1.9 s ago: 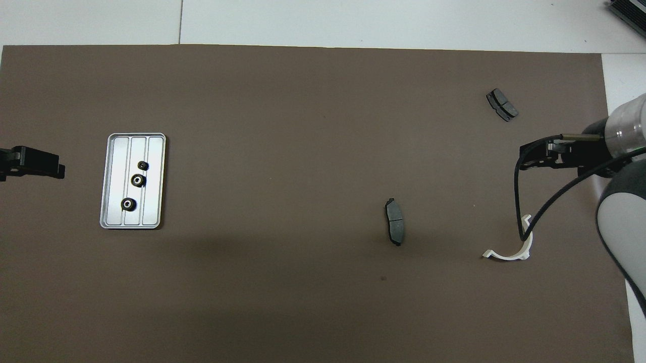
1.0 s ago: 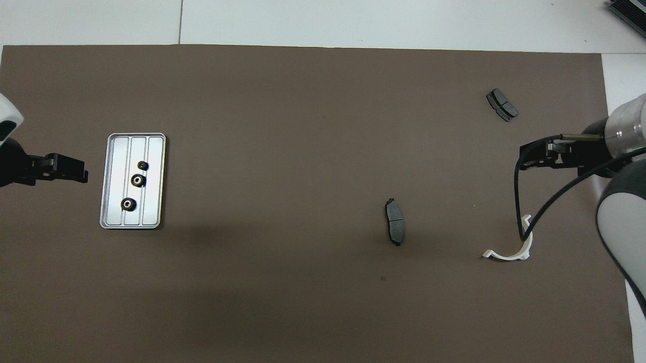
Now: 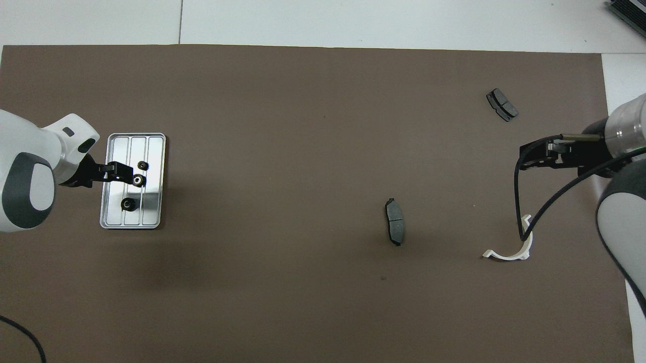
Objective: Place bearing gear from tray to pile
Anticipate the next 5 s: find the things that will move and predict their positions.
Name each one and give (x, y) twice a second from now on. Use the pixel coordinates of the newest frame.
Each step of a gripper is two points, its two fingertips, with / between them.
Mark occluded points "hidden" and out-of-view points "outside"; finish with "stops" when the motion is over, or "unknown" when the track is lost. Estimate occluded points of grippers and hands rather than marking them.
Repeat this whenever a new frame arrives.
black bearing gear with silver centre: (128, 204) (128, 204) (128, 204) (128, 204) (138, 180) (234, 190) hidden (281, 202) stops
robot's left gripper: (133, 181)/(96, 185) (141, 197)/(109, 200) (137, 201)/(120, 202) (135, 201)/(122, 202) (144, 174)/(129, 176) (243, 187)/(229, 192) (282, 196)/(268, 201) (294, 187)/(262, 201) (259, 165)/(223, 182) (168, 154)/(128, 170) (109, 161)/(67, 172)
robot's right gripper: (580, 169)/(525, 163) (580, 169)/(525, 163) (580, 169)/(525, 163) (580, 169)/(525, 163) (579, 169)/(525, 163) (574, 169)/(519, 164) (571, 166)/(517, 161) (535, 169)/(483, 162) (463, 175)/(416, 167) (387, 180)/(345, 173) (344, 177)/(305, 173)

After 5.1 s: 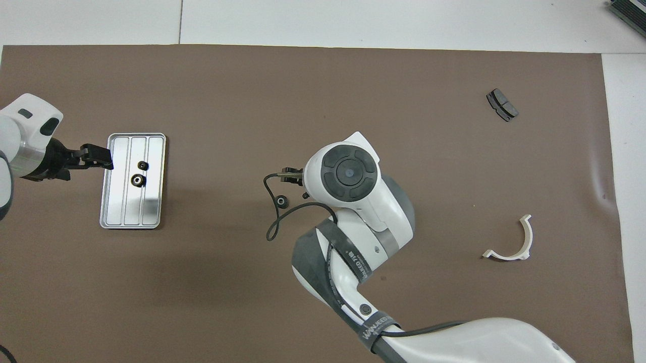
small black bearing gear: (143, 165) (143, 165) (143, 165) (143, 165) (143, 165) (143, 165) (143, 165) (143, 164) (155, 162) (191, 172) hidden
robot's left gripper: (107, 163)/(67, 173) (129, 161)/(92, 169) (138, 155)/(103, 156) (156, 158)/(130, 157) (152, 160)/(130, 159) (152, 164)/(134, 163) (149, 164)/(138, 163) (147, 164)/(137, 163) (149, 156)/(140, 157) (212, 175)/(204, 179) (270, 181)/(264, 189)
robot's right gripper: (338, 181)/(299, 176) (310, 199)/(275, 196) (300, 199)/(266, 196) (297, 201)/(268, 199) (293, 201)/(269, 200) (290, 199)/(277, 200) (308, 181)/(295, 182) (361, 177)/(347, 176) (433, 169)/(419, 167) (488, 168)/(473, 166) (523, 173)/(508, 173)

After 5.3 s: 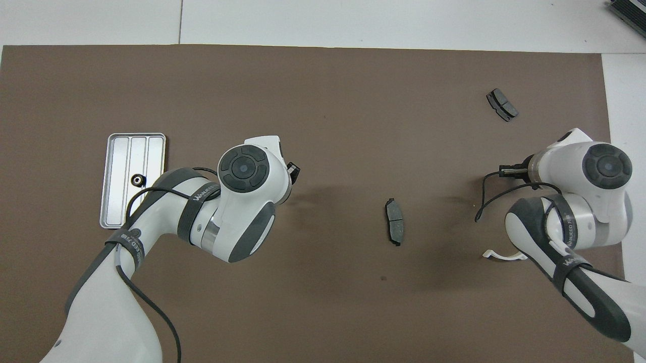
black bearing gear with silver centre: (138, 180) (138, 180) hidden (138, 180) (138, 180) (138, 180) (138, 180) (138, 180) (138, 180) (137, 176) (175, 179)
robot's left gripper: (284, 188)/(278, 195) (290, 179)/(271, 204) (238, 160)/(214, 184) (166, 150)/(137, 166) (141, 160)/(112, 165) (145, 173)/(124, 175) (145, 177)/(126, 179) (144, 178)/(129, 179) (143, 178)/(130, 179) (142, 173)/(128, 174) (175, 173)/(162, 176)
robot's right gripper: (523, 171)/(508, 171) (538, 167)/(501, 167) (486, 161)/(450, 156) (412, 171)/(375, 164) (338, 184)/(302, 175) (310, 192)/(276, 185) (295, 205)/(270, 200) (295, 204)/(276, 201) (291, 200)/(281, 199) (311, 177)/(302, 175) (393, 137)/(384, 136)

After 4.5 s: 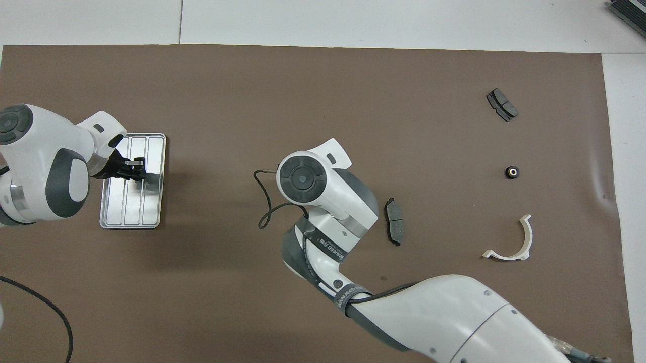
black bearing gear with silver centre: (137, 175) (176, 179) hidden hidden hidden hidden (292, 203) hidden hidden hidden hidden
robot's left gripper: (141, 173)/(128, 174) (177, 173)/(163, 177) (246, 191)/(233, 198) (286, 197)/(275, 204) (299, 196)/(284, 206) (281, 190)/(258, 203) (160, 169)/(131, 181) (101, 163)/(67, 172) (73, 151)/(29, 162) (89, 161)/(43, 170) (90, 162)/(38, 171)
robot's right gripper: (312, 176)/(303, 174) (395, 137)/(386, 136) (441, 134)/(432, 132) (468, 131)/(435, 128) (450, 130)/(415, 128) (414, 135)/(378, 131) (350, 165)/(314, 161) (311, 197)/(275, 196) (309, 196)/(281, 197) (300, 199)/(287, 200) (333, 174)/(319, 173)

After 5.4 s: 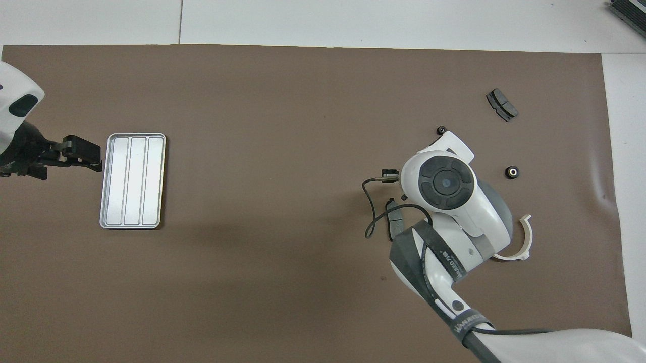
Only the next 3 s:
robot's left gripper: (96, 165)/(44, 173) (85, 161)/(32, 170) (80, 159)/(26, 168) stops
robot's right gripper: (417, 174)/(403, 174) (462, 186)/(449, 187) (495, 184)/(458, 187) (516, 165)/(474, 163) (564, 135)/(511, 130) (582, 139)/(527, 133) (616, 165)/(557, 157)

